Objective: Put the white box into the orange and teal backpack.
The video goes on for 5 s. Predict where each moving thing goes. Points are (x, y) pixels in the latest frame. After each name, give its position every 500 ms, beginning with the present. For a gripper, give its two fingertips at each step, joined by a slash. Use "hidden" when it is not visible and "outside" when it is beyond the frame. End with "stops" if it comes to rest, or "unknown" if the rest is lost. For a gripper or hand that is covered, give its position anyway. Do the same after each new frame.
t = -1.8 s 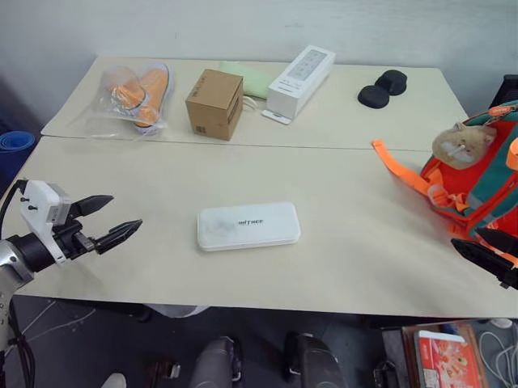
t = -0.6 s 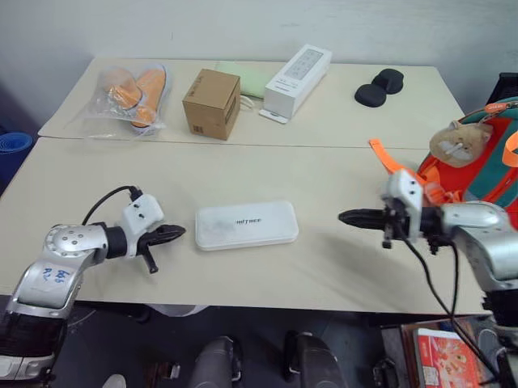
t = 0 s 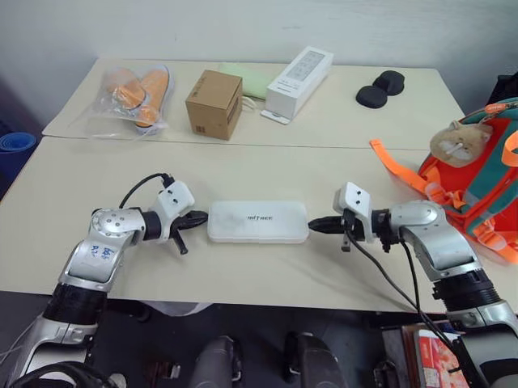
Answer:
white flat plastic box: (258, 221) (257, 222) (260, 222) (265, 218) (274, 212) (263, 177) (251, 155) (253, 145) (241, 130) (232, 133) (225, 141)
orange and teal backpack: (491, 174) (491, 174) (491, 174) (491, 174) (491, 174) (491, 174) (491, 174) (491, 170) (484, 164) (450, 175) (410, 191)
beige plush keychain: (461, 145) (461, 145) (461, 145) (461, 145) (461, 145) (461, 145) (459, 144) (458, 135) (441, 125) (389, 149) (328, 180)
left gripper: (208, 217)/(206, 213) (198, 225)/(191, 215) (220, 217)/(210, 217) (236, 213)/(226, 214) (249, 205)/(239, 207) (236, 176)/(227, 178) (226, 158)/(218, 161) (231, 148)/(222, 151) (222, 134)/(214, 137) (210, 139)/(201, 138) (197, 150)/(189, 144)
right gripper: (308, 226)/(310, 223) (312, 232)/(315, 230) (312, 232)/(314, 230) (314, 235)/(317, 232) (322, 236)/(325, 233) (420, 224)/(438, 217) (494, 206)/(515, 199) (456, 175)/(484, 172) (417, 157)/(447, 155) (401, 186)/(426, 176) (387, 225)/(408, 206)

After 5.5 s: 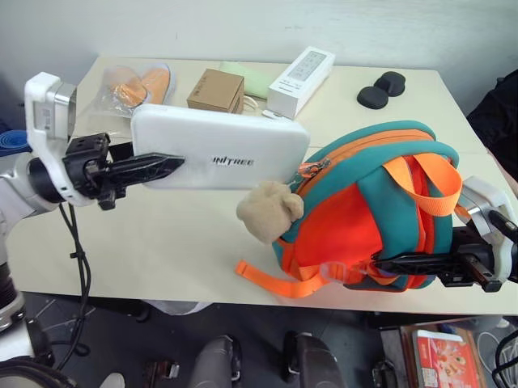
white flat plastic box: (219, 149) (207, 180) (198, 199) (210, 172) (235, 179) (277, 183) hidden hidden hidden hidden hidden
orange and teal backpack: (370, 207) (370, 202) (369, 197) (368, 197) (366, 195) (371, 196) (369, 188) (372, 192) (367, 188) (361, 189) (355, 190)
beige plush keychain: (268, 211) (290, 232) (307, 240) (299, 226) (292, 220) (291, 215) (299, 189) (289, 189) (289, 179) (272, 194) (255, 210)
left gripper: (185, 160)/(176, 149) (170, 192)/(161, 177) (161, 212)/(151, 194) (174, 186)/(163, 169) (202, 190)/(193, 172) (248, 191)/(240, 172) (317, 182)/(311, 163) (242, 179)/(231, 150) (299, 196)/(285, 158) (277, 208)/(267, 180) (254, 219)/(250, 201)
right gripper: (374, 264)/(390, 236) (373, 255)/(389, 229) (372, 248)/(388, 222) (372, 255)/(388, 226) (362, 253)/(381, 224) (358, 254)/(379, 224) (342, 243)/(364, 217) (335, 246)/(358, 221) (335, 242)/(358, 217) (336, 244)/(358, 221) (338, 246)/(358, 225)

